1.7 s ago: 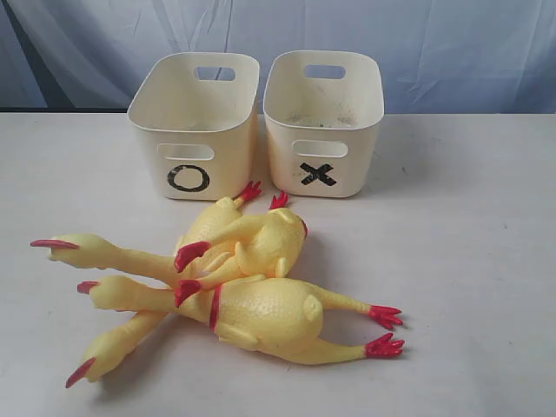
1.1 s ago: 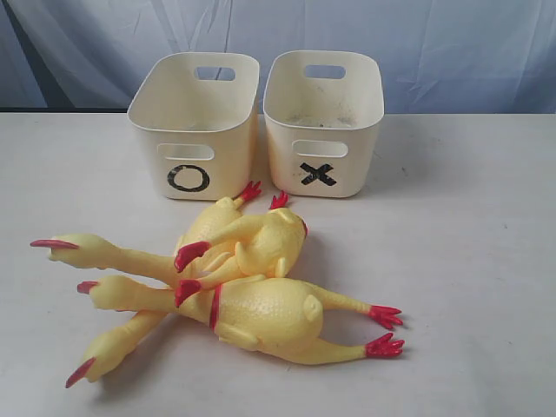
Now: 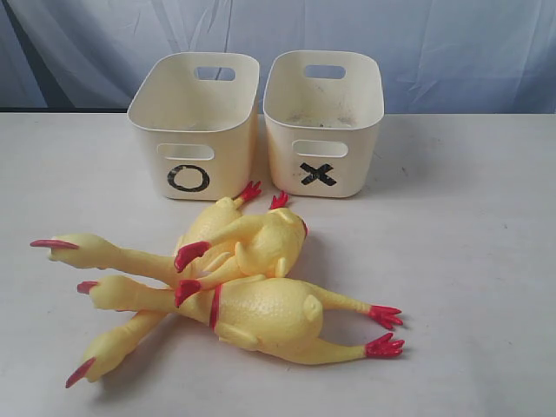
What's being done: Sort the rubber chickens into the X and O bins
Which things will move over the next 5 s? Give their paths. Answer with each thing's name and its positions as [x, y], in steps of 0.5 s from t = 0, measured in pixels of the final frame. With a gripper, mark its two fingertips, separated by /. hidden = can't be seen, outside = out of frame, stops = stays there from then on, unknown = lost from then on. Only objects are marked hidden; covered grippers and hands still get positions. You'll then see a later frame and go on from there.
robot's right gripper: outside outside outside outside outside outside [467, 199]/[467, 199] [359, 211]/[359, 211] [293, 241]/[293, 241] [240, 255]/[240, 255] [210, 266]/[214, 237]

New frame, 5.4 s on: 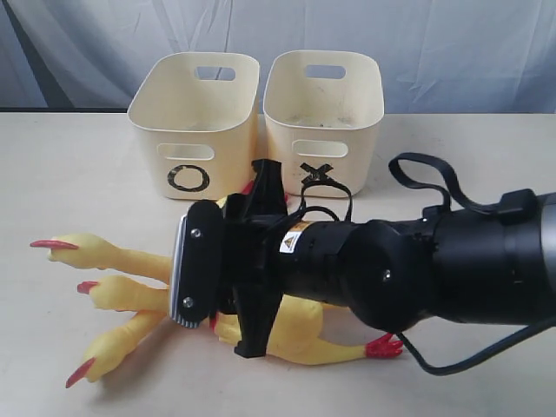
headless rubber chicken body: [255, 248] [255, 248] [254, 247] [254, 246] [250, 237] [247, 225] [253, 203] [267, 173] [282, 140] [300, 95] [334, 66]
rubber chicken head with white tube: [118, 259] [117, 260] [117, 260] [119, 258] [118, 262] [118, 267] [123, 269] [132, 269] [139, 269] stops
robot's right gripper: [212, 277]/[217, 219] [213, 264]/[212, 227] [199, 265]/[198, 226] [198, 247]/[198, 231] [195, 233]/[196, 217] [190, 203]/[192, 186] [217, 174]/[221, 157] [251, 122]/[259, 107] [265, 51]/[278, 36] outside outside

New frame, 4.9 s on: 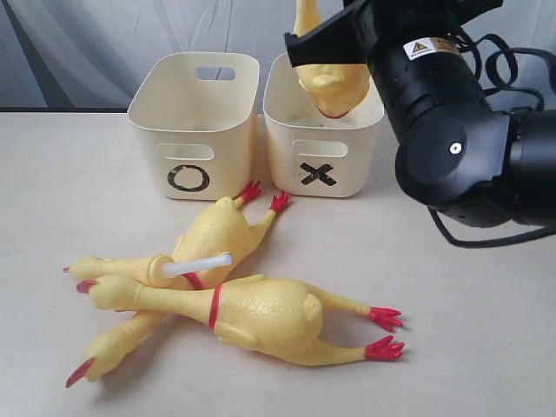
headless rubber chicken body: [333, 67] [339, 63] [333, 76] [338, 90] [340, 102] stops
robot's right gripper: outside outside [361, 1]/outside [366, 34]/[379, 31] [350, 36]/[397, 25] [347, 29]/[395, 17] [379, 24]/[386, 22] [441, 16]/[441, 16] [487, 52]/[487, 52] [492, 126]/[492, 126] [467, 154]/[468, 154]

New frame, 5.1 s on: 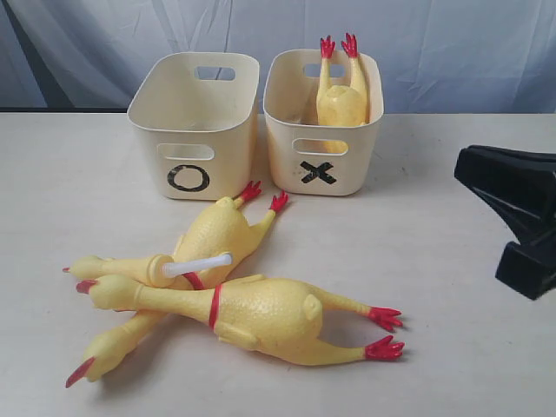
rubber chicken head with white tube: [139, 269] [139, 269] [139, 269] [139, 269] [139, 269] [139, 269] [139, 269] [139, 267] [139, 258] [137, 246] [131, 211]
robot's left gripper: outside outside [25, 199]/[25, 200] [43, 219]/[38, 258] [71, 234]/[57, 284] [75, 239]/[63, 287] [97, 243]/[86, 290] [97, 260]/[90, 287] [95, 266]/[91, 280] [92, 253]/[90, 265] [83, 219]/[82, 230]
robot's right gripper: [462, 157]/[462, 157] [442, 174]/[442, 174] [428, 188]/[428, 188] stops

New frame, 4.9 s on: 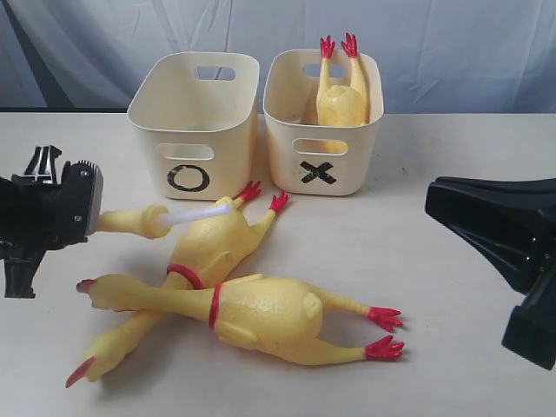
rubber chicken head with white tube: [132, 222] [127, 137] [118, 65] [162, 27] [225, 24] [274, 24] [293, 30] [297, 38] [308, 63] [306, 92] [291, 106]
robot's left gripper: [85, 226]/[84, 238] [95, 180]/[99, 191] [130, 120]/[138, 125] [182, 66]/[189, 69] [258, 45]/[264, 48] [298, 48]/[304, 49] [302, 72]/[309, 74] [305, 87]/[311, 88] [307, 106]/[313, 107] [298, 102]/[322, 107] [304, 103]/[327, 109]
robot's right gripper: [426, 191]/[426, 191] [428, 189]/[428, 189] [434, 182]/[434, 182] stops

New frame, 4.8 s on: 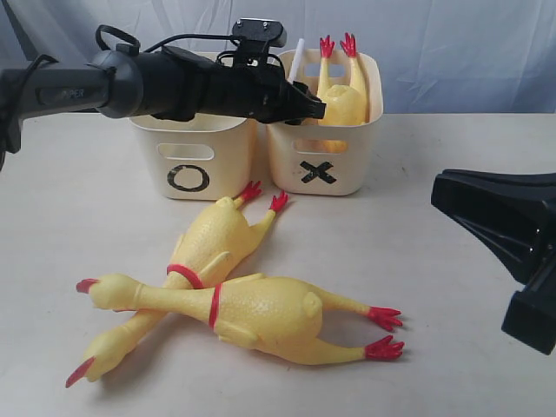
robot's left gripper: [300, 103]/[323, 108] [324, 91]/[335, 95] [299, 102]/[299, 102] [231, 157]/[232, 157] [168, 232]/[168, 232] [133, 303]/[133, 303] [157, 275]/[156, 292] [171, 271]/[163, 324] [174, 274]/[167, 325] [174, 288]/[169, 324] [172, 296]/[170, 314]
robot's right gripper: [433, 183]/[433, 183] [434, 182]/[434, 182] [434, 182]/[434, 182] [431, 188]/[431, 187] [425, 197]/[425, 197] [418, 221]/[418, 221] [414, 228]/[414, 228] stops

